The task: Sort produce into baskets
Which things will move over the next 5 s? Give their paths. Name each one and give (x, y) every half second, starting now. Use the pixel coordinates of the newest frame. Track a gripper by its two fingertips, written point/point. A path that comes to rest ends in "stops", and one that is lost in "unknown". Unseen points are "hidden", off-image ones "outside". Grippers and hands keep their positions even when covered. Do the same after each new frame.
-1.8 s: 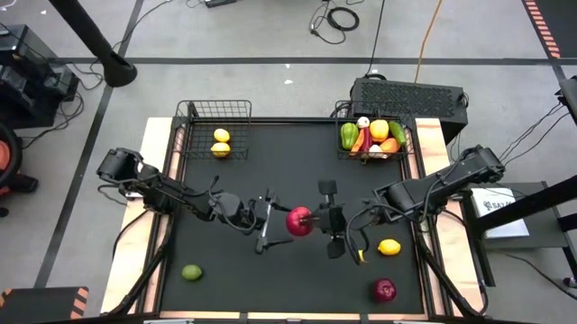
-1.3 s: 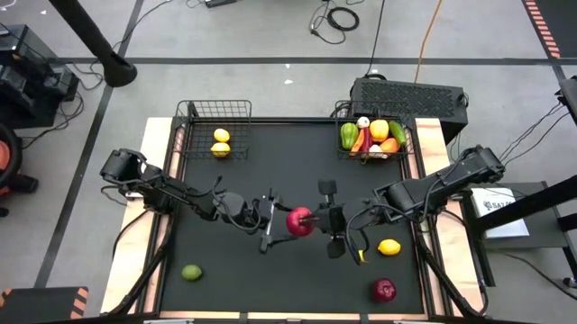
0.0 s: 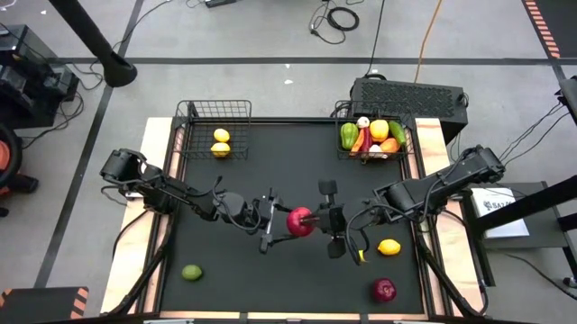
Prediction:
bright red apple: (300, 221) (299, 218) (299, 214) (276, 188) (237, 134) (227, 114) (234, 117) (229, 122) hidden (215, 129) (215, 129)
yellow lemon: (221, 135) (221, 135) (221, 135) (221, 135) (221, 135) (221, 135) hidden hidden hidden (203, 149) (203, 149)
left gripper: (302, 213)/(298, 237) (301, 209)/(298, 232) (300, 205)/(297, 228) (273, 180)/(276, 200) (229, 129)/(241, 145) (219, 111)/(233, 124) (227, 113)/(240, 126) (225, 117)/(244, 131) (234, 124)/(253, 140) (250, 141)/(258, 163) (250, 141)/(258, 163)
right gripper: (299, 220)/(302, 225) (304, 211)/(307, 223) (308, 202)/(313, 222) (330, 185)/(328, 201) (332, 184)/(327, 198) (330, 184)/(325, 199) (330, 184)/(325, 199) (330, 184)/(325, 199) (331, 190)/(326, 205) (343, 221)/(338, 237) (368, 255)/(360, 279)

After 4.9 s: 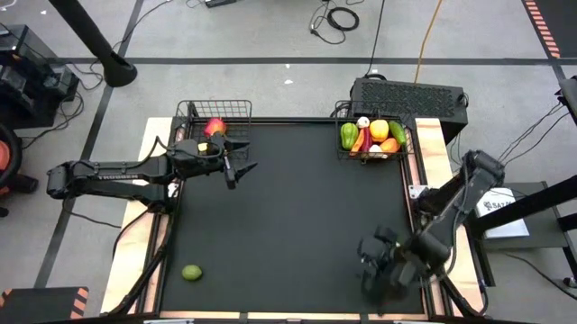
dark red apple: hidden (384, 290) hidden hidden hidden hidden hidden hidden (328, 232) (310, 215) (288, 193)
left gripper: (250, 141)/(258, 163) (250, 142)/(258, 163) (250, 144)/(258, 165) (251, 145)/(258, 167) (252, 146)/(258, 167) (252, 146)/(258, 167) (252, 146)/(258, 167) (254, 157)/(257, 181) (258, 175)/(255, 204) (266, 180)/(264, 208) (275, 181)/(275, 208)
right gripper: (364, 250)/(357, 274) (383, 275)/(372, 295) (386, 277)/(374, 297) (388, 278)/(376, 298) (389, 278)/(377, 299) (389, 279)/(377, 299) (389, 279)/(378, 299) (370, 262)/(362, 278) (337, 235)/(335, 244) (313, 212)/(312, 220) (290, 191)/(290, 198)

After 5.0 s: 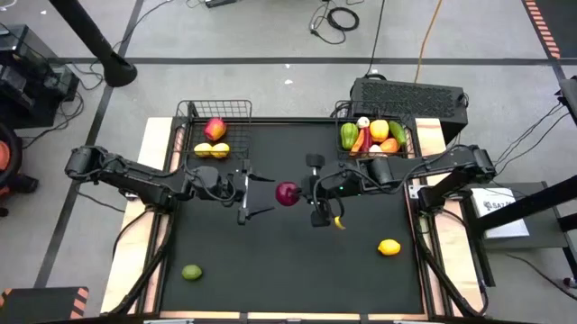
dark red apple: (288, 193) (285, 191) (282, 189) (277, 183) (272, 176) (256, 158) (225, 121) (231, 125) (235, 132) stops
left gripper: (275, 181)/(275, 208) (281, 179)/(281, 205) (284, 176)/(284, 201) (276, 171)/(280, 194) (269, 165)/(275, 188) (251, 149)/(261, 168) (216, 118)/(232, 130) (223, 121)/(238, 133) (226, 124)/(246, 135) (232, 129)/(247, 142) (235, 132)/(247, 147)
right gripper: (290, 191)/(290, 198) (288, 189)/(288, 196) (288, 186)/(287, 193) (297, 173)/(295, 185) (307, 161)/(304, 177) (314, 164)/(309, 182) (316, 188)/(310, 206) (316, 188)/(310, 206) (324, 190)/(318, 208) (355, 219)/(350, 236) (372, 230)/(367, 247)

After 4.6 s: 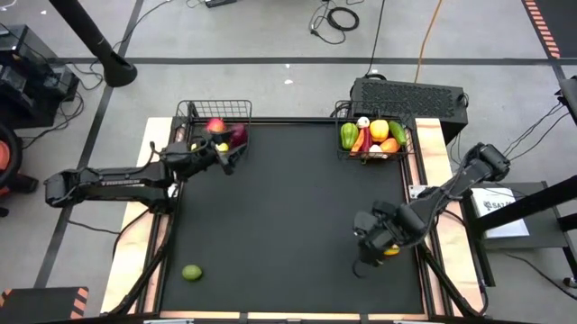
yellow lemon: (389, 247) hidden hidden (342, 238) (302, 208) (284, 185) (277, 170) stops
left gripper: (234, 130)/(247, 144) (235, 132)/(247, 147) (237, 135)/(248, 151) (244, 144)/(249, 166) (247, 155)/(250, 184) (255, 158)/(261, 183) (264, 160)/(274, 179) (270, 161)/(277, 178) stops
right gripper: (362, 226)/(357, 243) (374, 232)/(369, 248) (385, 237)/(382, 253) (352, 235)/(349, 247) (305, 203)/(302, 213) (288, 180)/(284, 190) (281, 166)/(277, 176) stops

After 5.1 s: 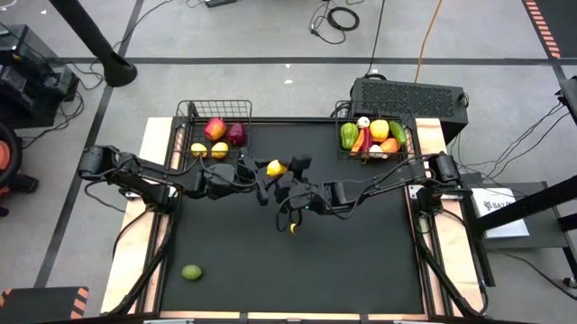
yellow lemon: (276, 168) (255, 143) (234, 117) (232, 115) (234, 120) (236, 126) stops
left gripper: (273, 163)/(279, 176) (251, 138)/(259, 150) (229, 114)/(240, 123) (225, 111)/(239, 120) (225, 117)/(241, 129) (219, 147)/(234, 168) (207, 212)/(203, 228) (200, 252)/(181, 259) (200, 263)/(180, 271) (201, 267)/(181, 275) (200, 265)/(184, 275)
right gripper: (283, 161)/(275, 179) (300, 168)/(293, 184) (317, 176)/(310, 188) (320, 177)/(313, 189) (319, 178)/(313, 190) (318, 182)/(311, 193) (316, 185)/(309, 197) stops

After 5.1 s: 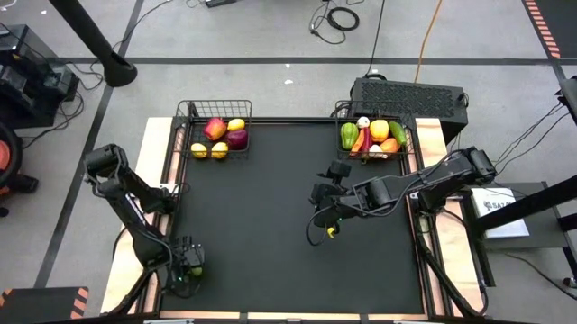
green lime: (193, 270) (234, 238) hidden hidden hidden hidden hidden (200, 135) stops
left gripper: (199, 265)/(185, 275) (234, 230)/(232, 246) (222, 196)/(224, 209) (211, 161)/(217, 173) (200, 127)/(209, 137) (215, 125)/(227, 135) (229, 123)/(245, 133) (253, 169)/(256, 172) (245, 181)/(245, 183) (237, 184)/(237, 185) (235, 180)/(235, 182)
right gripper: (316, 185)/(308, 199) (316, 185)/(308, 199) (317, 187)/(311, 201) (319, 190)/(314, 203) (321, 192)/(316, 204) (314, 191)/(311, 201) (307, 190)/(305, 197) (324, 186)/(324, 188) (339, 197)/(339, 199) (344, 199)/(344, 201) (348, 199)/(348, 201)

